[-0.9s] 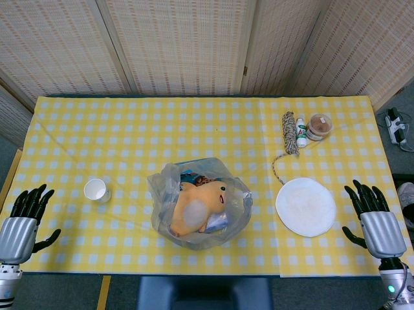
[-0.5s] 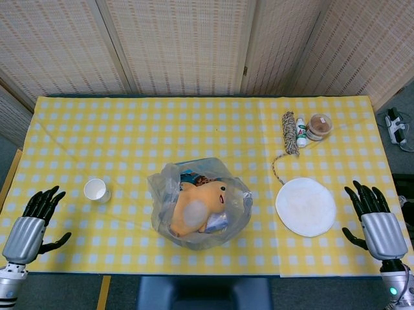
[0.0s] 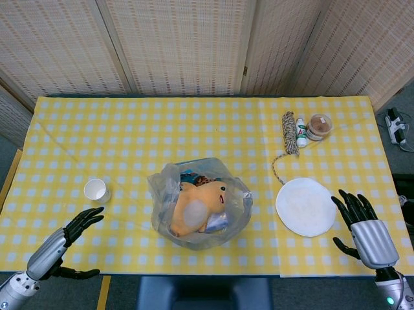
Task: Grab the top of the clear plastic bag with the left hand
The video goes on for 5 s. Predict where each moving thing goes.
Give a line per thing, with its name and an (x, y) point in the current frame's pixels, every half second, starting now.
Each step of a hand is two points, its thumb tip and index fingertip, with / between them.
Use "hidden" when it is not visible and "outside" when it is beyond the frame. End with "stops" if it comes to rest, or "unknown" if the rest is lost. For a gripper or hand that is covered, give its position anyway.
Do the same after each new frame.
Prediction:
left hand: (99, 271)/(103, 217) (114, 270)/(124, 211) (128, 255)/(139, 201) (142, 247)/(154, 197) (155, 249)/(169, 200) (170, 249)/(191, 202) (191, 253)/(218, 202) (208, 255)/(238, 203) (224, 257)/(256, 206) (236, 253)/(268, 207) (240, 232)/(253, 207)
right hand: (334, 238)/(332, 197) (334, 244)/(331, 202) (335, 243)/(332, 201) (335, 243)/(333, 201) (336, 245)/(332, 203) (336, 245)/(332, 203) (336, 244)/(332, 202) (338, 243)/(335, 201) stops

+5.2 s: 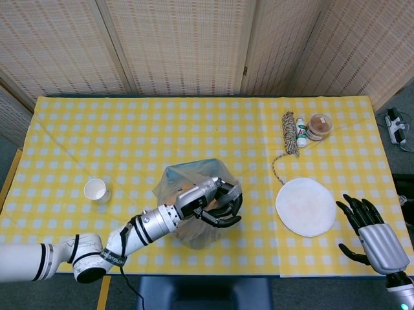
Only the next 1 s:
left hand: (241, 218)/(235, 212) (234, 205)/(226, 202) (228, 172)/(219, 169)

